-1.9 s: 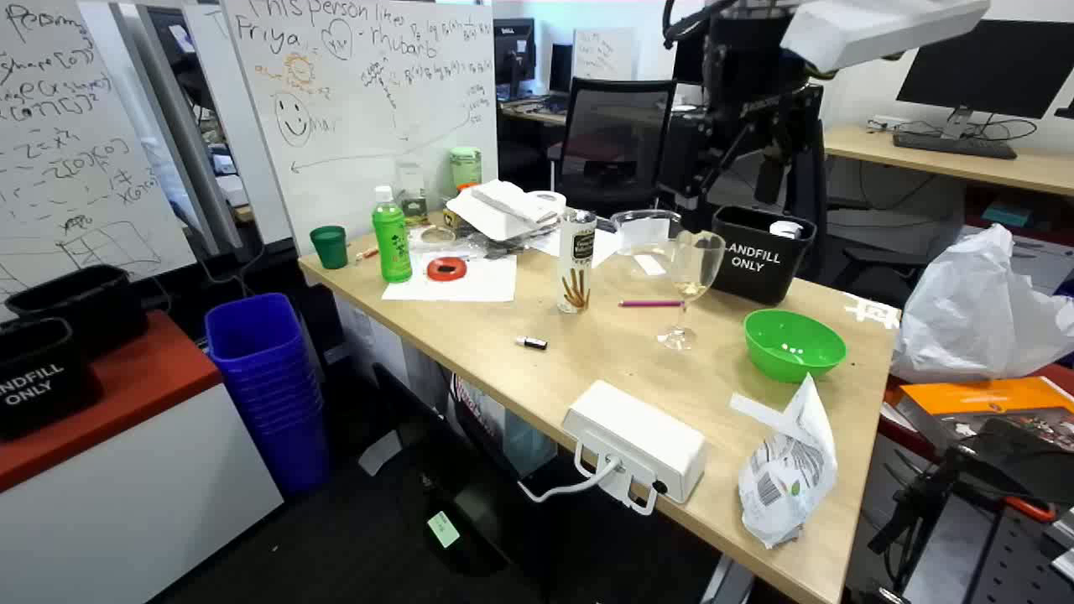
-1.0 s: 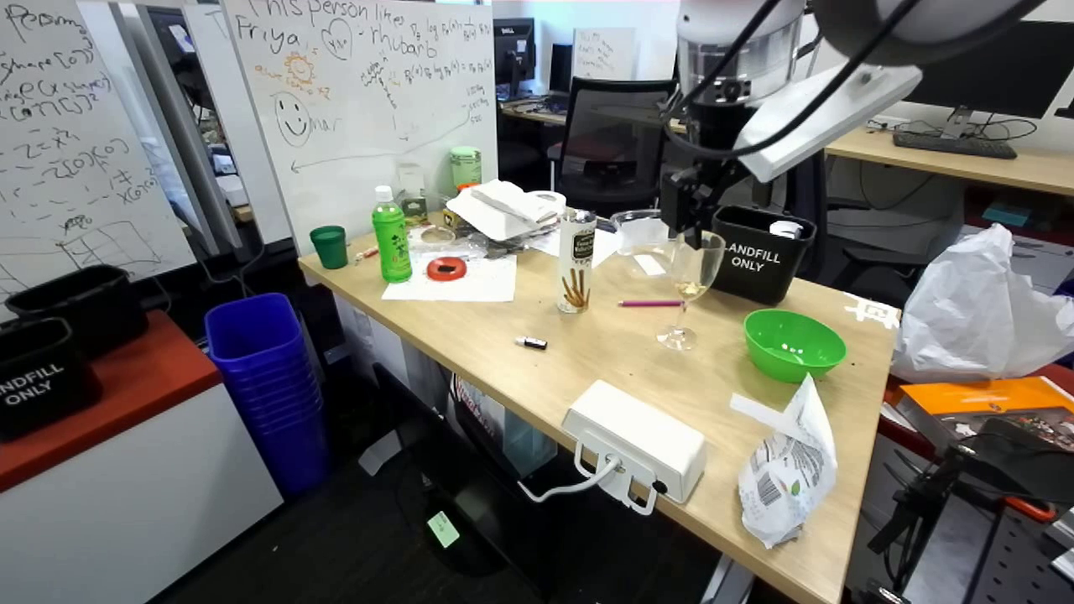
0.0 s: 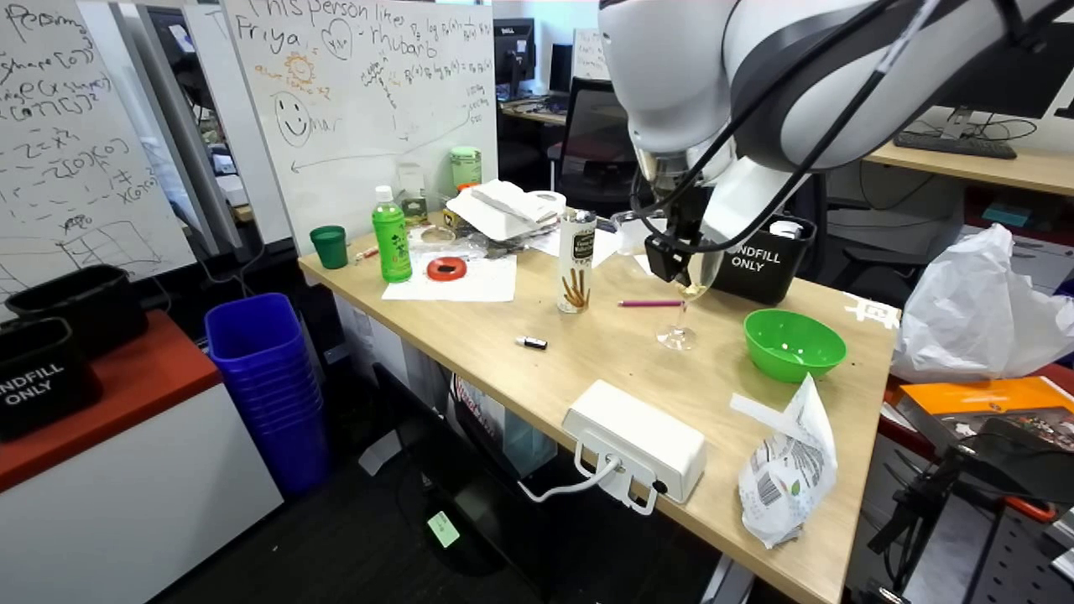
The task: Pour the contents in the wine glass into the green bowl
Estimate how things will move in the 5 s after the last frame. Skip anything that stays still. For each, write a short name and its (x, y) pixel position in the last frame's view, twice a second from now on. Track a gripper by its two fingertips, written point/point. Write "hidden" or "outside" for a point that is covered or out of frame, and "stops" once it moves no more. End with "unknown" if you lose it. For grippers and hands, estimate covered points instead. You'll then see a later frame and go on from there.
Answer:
gripper: (727, 232)/(683, 279) (736, 234)/(692, 282) (721, 232)/(698, 291) (677, 248)/(679, 304) (671, 252)/(677, 305) (666, 251)/(678, 303) (659, 261)/(684, 307) (654, 275)/(685, 315) (654, 281)/(687, 314) (655, 285)/(688, 315) (667, 291)/(694, 317)

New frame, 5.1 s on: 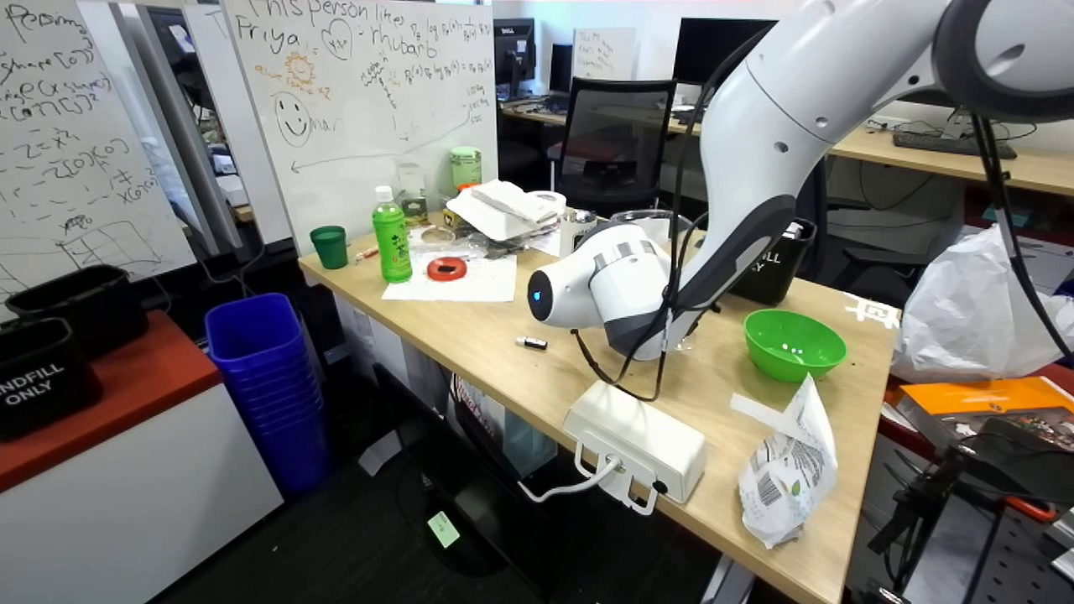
wine glass: (691, 285) (694, 287) (698, 289) (705, 291) (705, 280) (717, 287) (727, 284) (727, 288) (728, 279) (742, 277) (755, 281)
small tan snack pieces: hidden hidden (700, 292) (700, 296) (698, 285) (711, 293) (722, 292) (724, 295) (729, 293) (748, 293) (765, 299)
gripper: (669, 293)/(694, 317) (682, 303)/(689, 312) (688, 306)/(692, 311) (687, 312)/(690, 318) (678, 298)/(679, 302) (687, 302)/(687, 307) (694, 295)/(694, 300) (692, 292)/(692, 296) (690, 280)/(689, 284) (705, 271)/(705, 274) (720, 277)/(720, 281)

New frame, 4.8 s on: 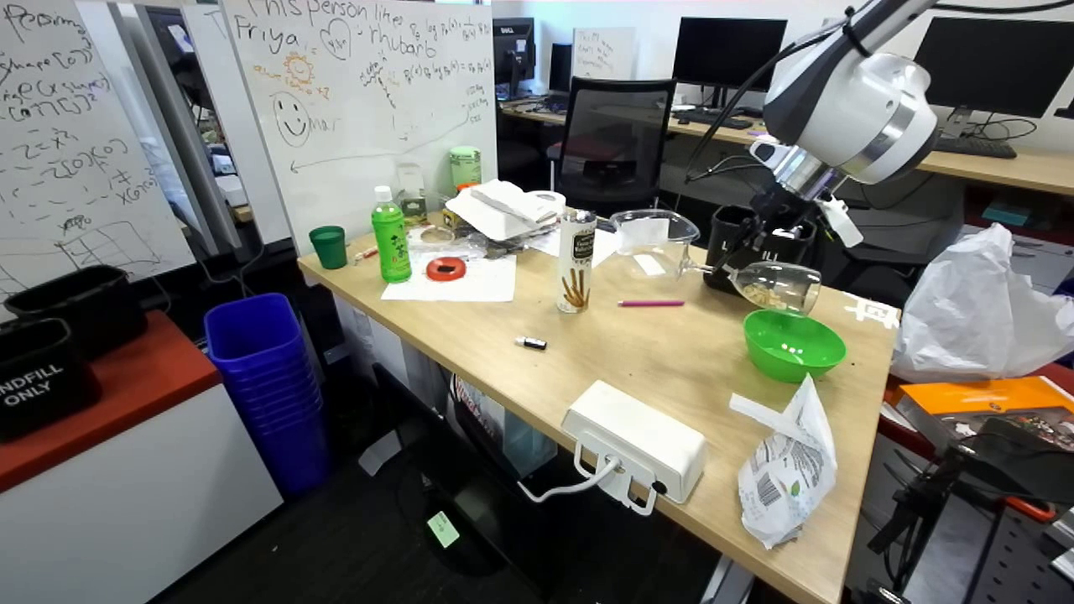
wine glass: (755, 280) (755, 281) (755, 282) (755, 273) (756, 270) (765, 280) (776, 294) (794, 299) (801, 301) hidden hidden
small tan snack pieces: (764, 297) (767, 302) (770, 306) (784, 321) (792, 344) (794, 352) (795, 354) (795, 356) (795, 356) hidden hidden
gripper: (718, 275)/(718, 278) (716, 279)/(715, 282) (716, 271)/(715, 274) (720, 262)/(718, 265) (723, 258)/(721, 261) (726, 257)/(724, 260) (717, 258)/(715, 263) (768, 292)/(766, 299) (760, 292)/(760, 300) (766, 310)/(768, 318) (763, 300)/(765, 309)

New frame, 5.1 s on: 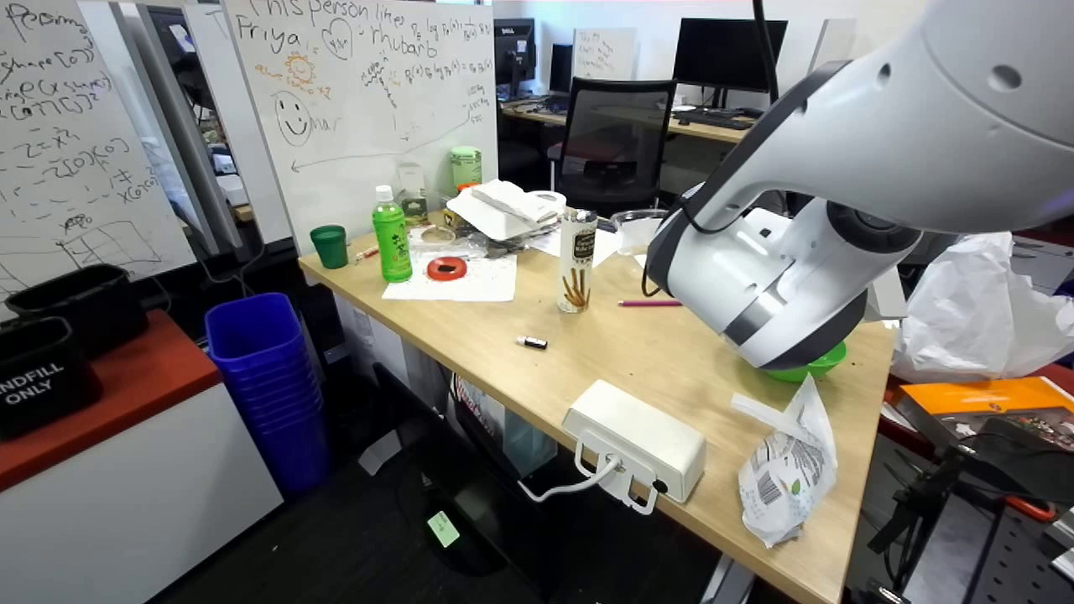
wine glass: hidden hidden hidden hidden (718, 268) (717, 263) (717, 263) (717, 263) (706, 258) (696, 252) (685, 247)
gripper: (763, 300)/(765, 309) (760, 304)/(763, 313) (739, 298)/(743, 306) (703, 269)/(709, 276) (708, 256)/(715, 261) (712, 248)/(718, 254) (712, 249)/(718, 254) (711, 249)/(717, 254) (683, 242)/(690, 246) (672, 253)/(680, 256) (659, 273)/(667, 275)

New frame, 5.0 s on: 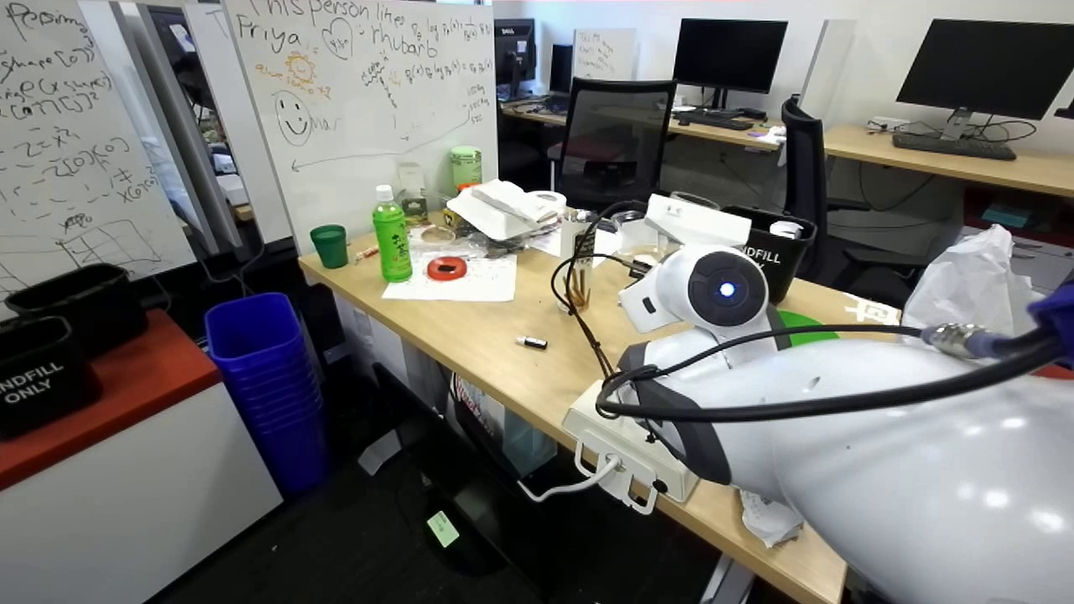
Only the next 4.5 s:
wine glass: (685, 247) (675, 251) (671, 265) (668, 279) (675, 291) stops
gripper: (659, 273)/(667, 275) (659, 276)/(666, 277) (656, 289)/(664, 289) (658, 305)/(666, 306) (664, 311)/(672, 313) (654, 309)/(686, 320) (643, 300)/(690, 320) (632, 308)/(681, 331) (630, 291)/(680, 317) (625, 257)/(676, 288)

